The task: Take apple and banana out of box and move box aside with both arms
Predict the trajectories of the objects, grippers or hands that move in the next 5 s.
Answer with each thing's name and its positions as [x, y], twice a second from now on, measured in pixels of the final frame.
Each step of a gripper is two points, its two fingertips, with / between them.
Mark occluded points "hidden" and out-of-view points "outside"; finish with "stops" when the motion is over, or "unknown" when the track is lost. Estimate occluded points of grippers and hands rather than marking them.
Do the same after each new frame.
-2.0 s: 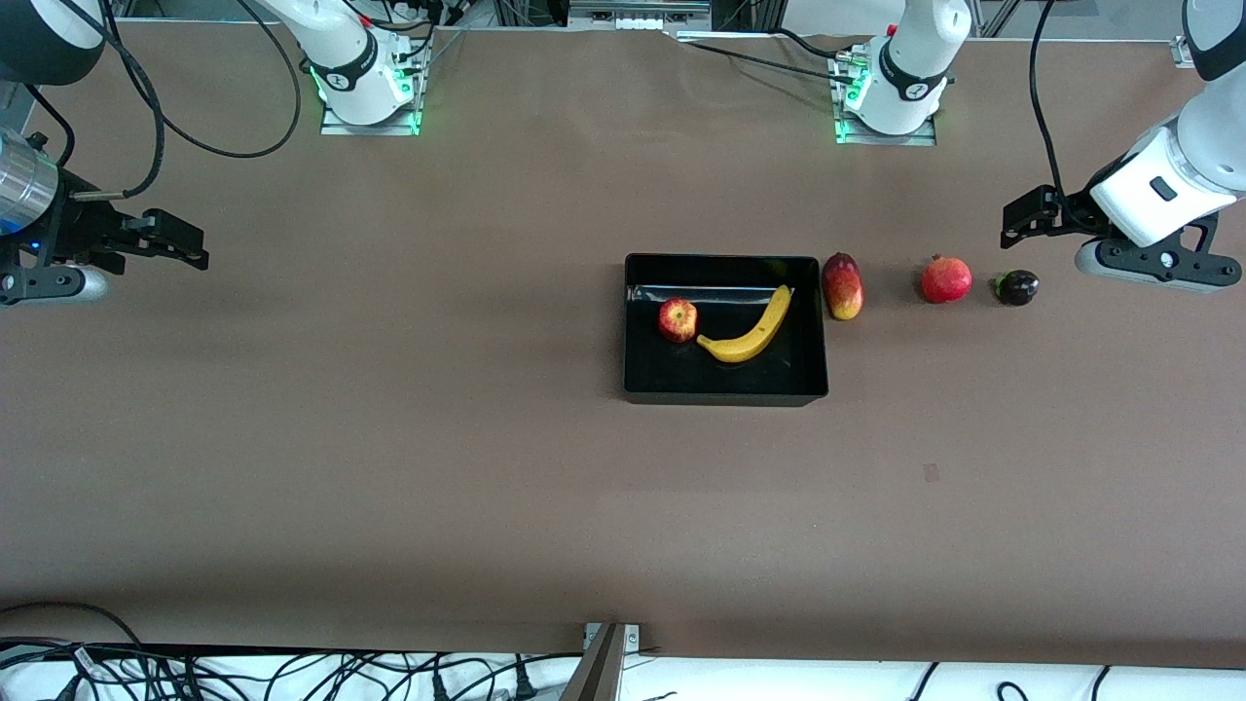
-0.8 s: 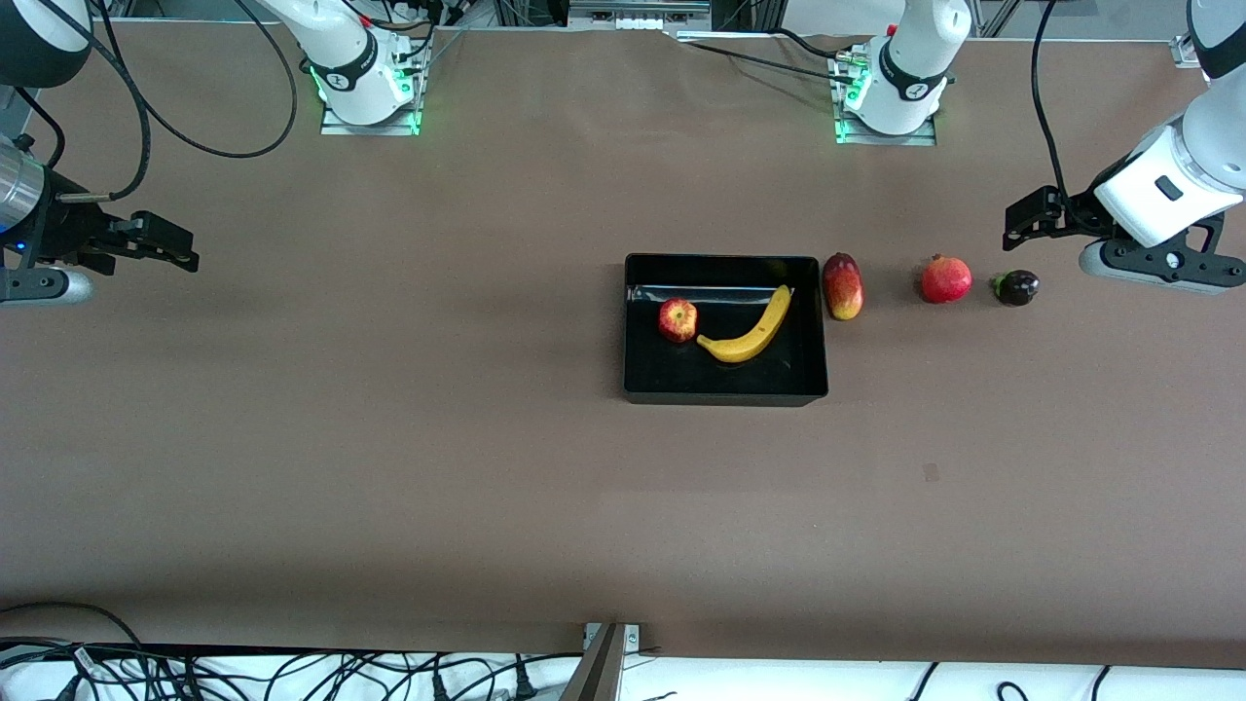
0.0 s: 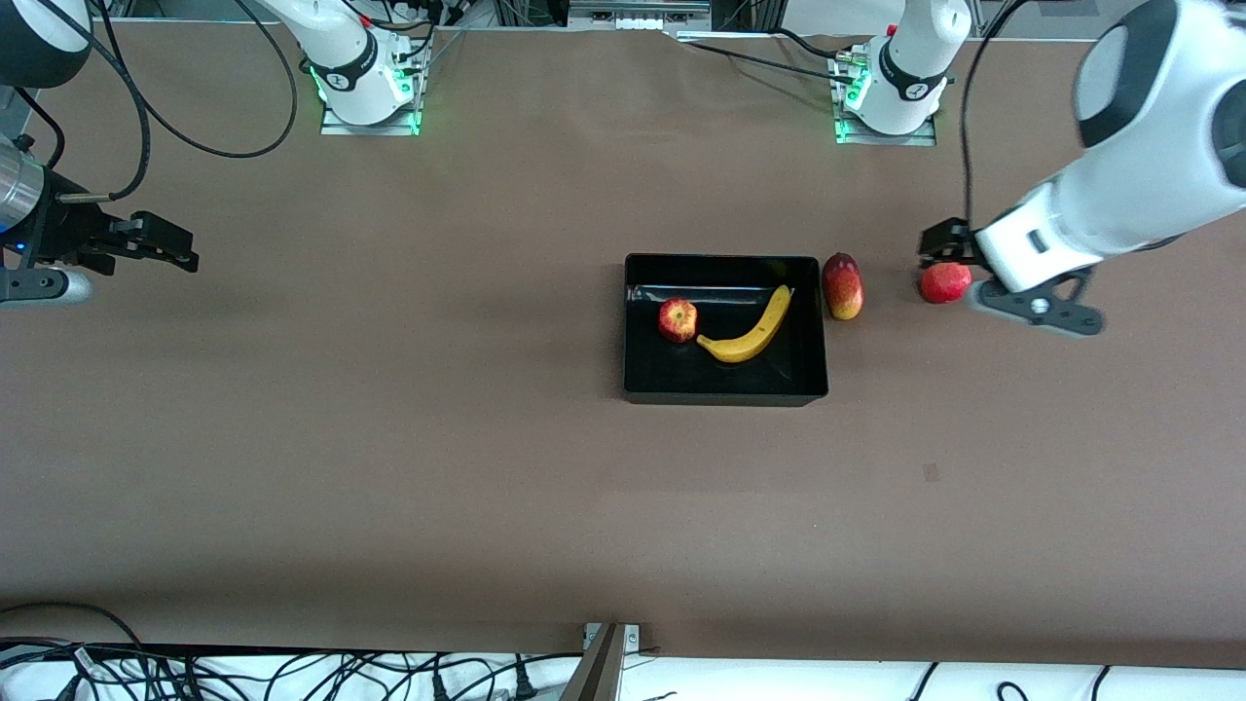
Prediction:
small red-yellow apple: [677, 319] [677, 319] hidden hidden hidden hidden [753, 329] [840, 345] [891, 371] stops
robot's left gripper: [929, 262]/[997, 281] [764, 285]/[824, 301] [661, 306]/[716, 313] [658, 305]/[709, 311] [654, 321]/[702, 326] [660, 324]/[694, 328] [704, 322]/[742, 325] [832, 343]/[868, 354] [879, 366]/[911, 380] [873, 373]/[904, 387] [875, 366]/[921, 388]

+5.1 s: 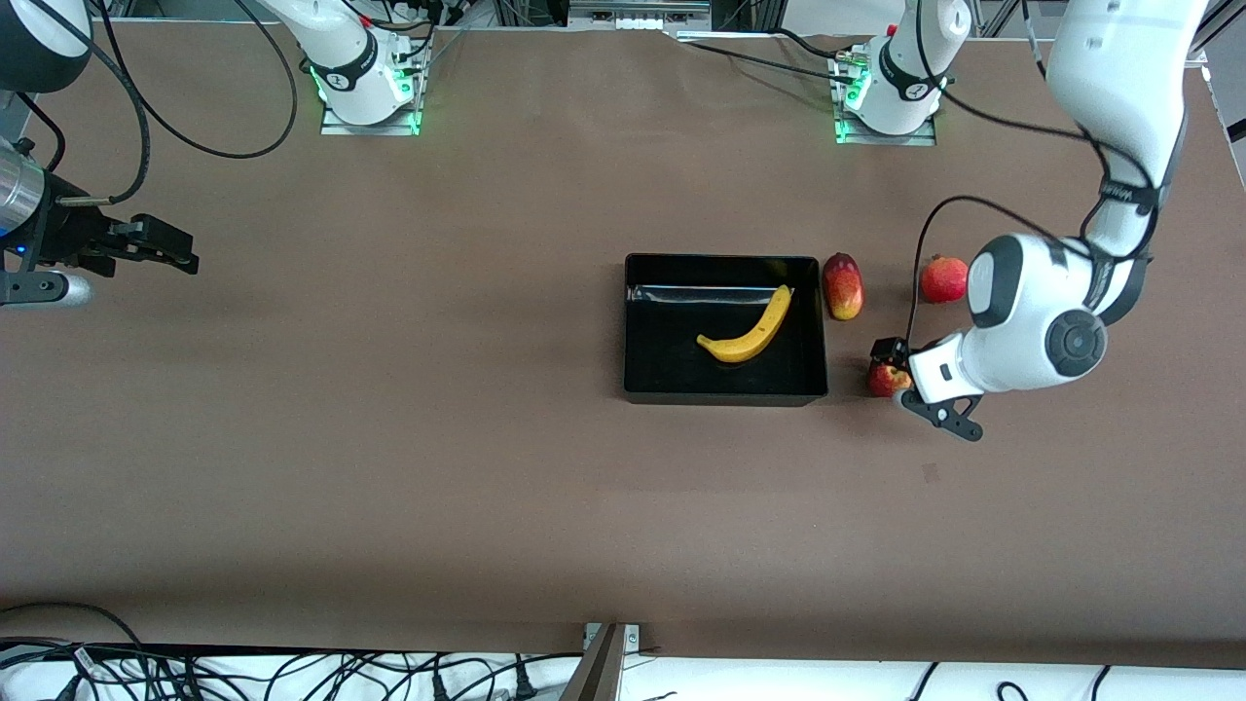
yellow banana: [750, 333] [750, 333] [750, 333] [747, 332] [743, 329] [740, 325] [740, 333] [798, 334] [859, 334] [920, 336] [986, 352]
robot's left gripper: [875, 360]/[922, 384] [812, 286]/[864, 320] [754, 299]/[799, 330] [733, 302]/[772, 332] [727, 310]/[765, 339] [736, 322]/[758, 338] [747, 331]/[747, 331] [758, 317]/[758, 317] [810, 298]/[810, 298] [932, 329]/[932, 329] [994, 353]/[994, 353]

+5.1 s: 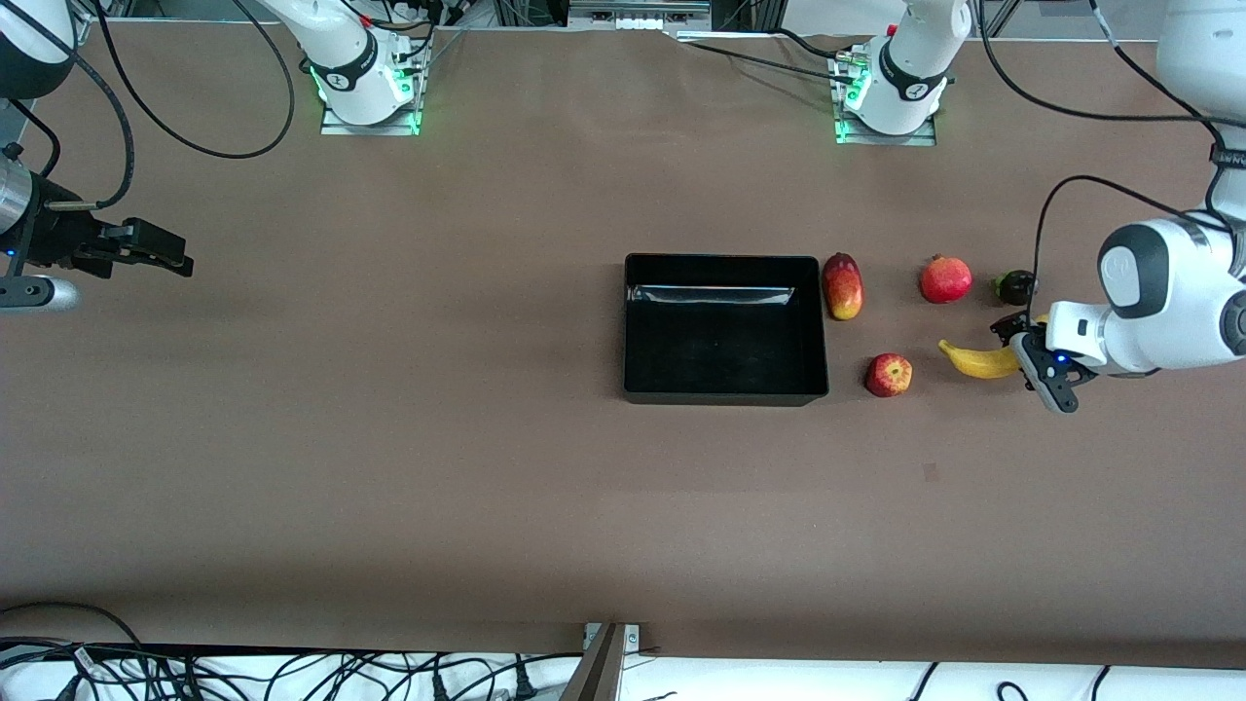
yellow banana: [995, 354] [984, 375] [975, 391] stops
black rectangular box: [726, 329] [726, 329] [726, 329] [726, 329] [726, 329] [726, 329] [726, 329] [704, 331] [589, 339] [473, 347] [375, 353]
robot's left gripper: [998, 356]/[998, 356] [983, 383]/[984, 387] [988, 385]/[1003, 419] [1037, 366]/[1073, 422] [1031, 253]/[1102, 292] [1000, 222]/[1077, 237] [1012, 224]/[1089, 235] [1032, 207]/[1112, 213] [1038, 217]/[1120, 223] [1024, 212]/[1106, 220] [1028, 213]/[1109, 220]
robot's right gripper: [114, 270]/[187, 269] [115, 270]/[188, 268] [119, 270]/[192, 268] [143, 275]/[215, 270] [224, 278]/[295, 270] [457, 326]/[518, 326] [587, 330]/[639, 331] [625, 321]/[643, 321] [593, 331]/[594, 331] [398, 359]/[400, 359] [273, 345]/[275, 346]

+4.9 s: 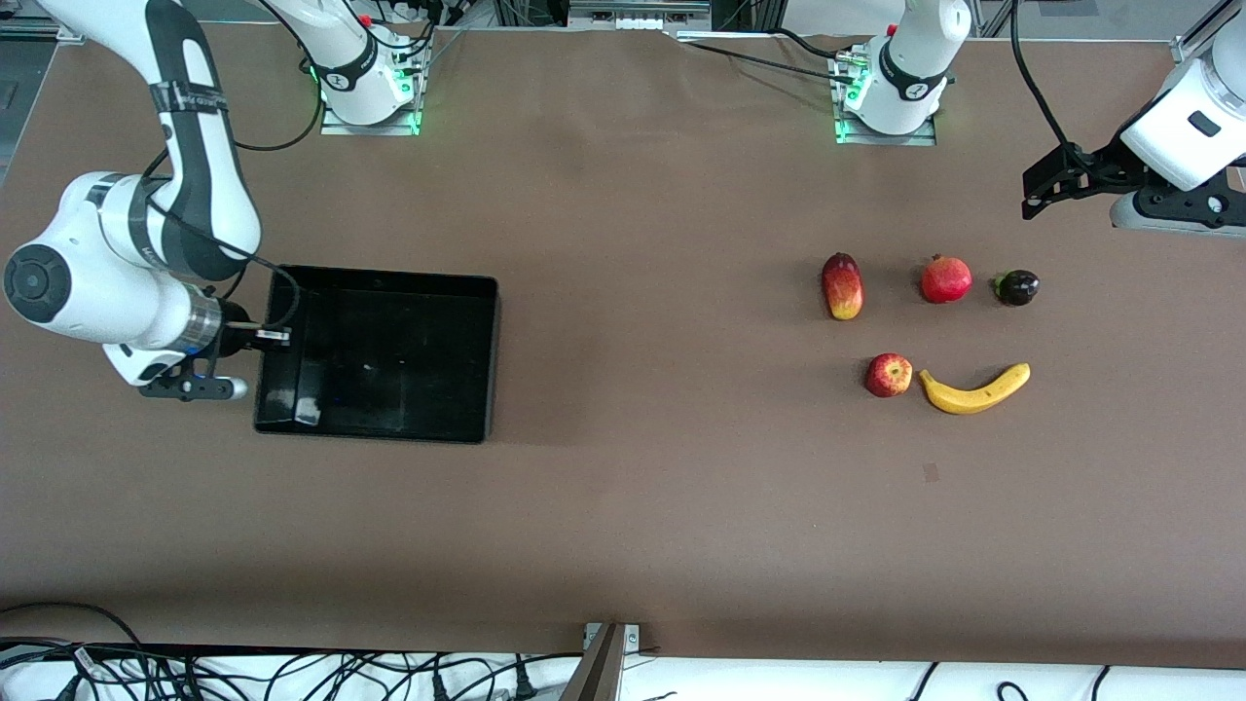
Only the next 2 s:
robot's right gripper: [283, 345]/[285, 345] [270, 340]/[272, 340] [240, 335]/[272, 332] [121, 284]/[191, 277] [77, 264]/[158, 259]

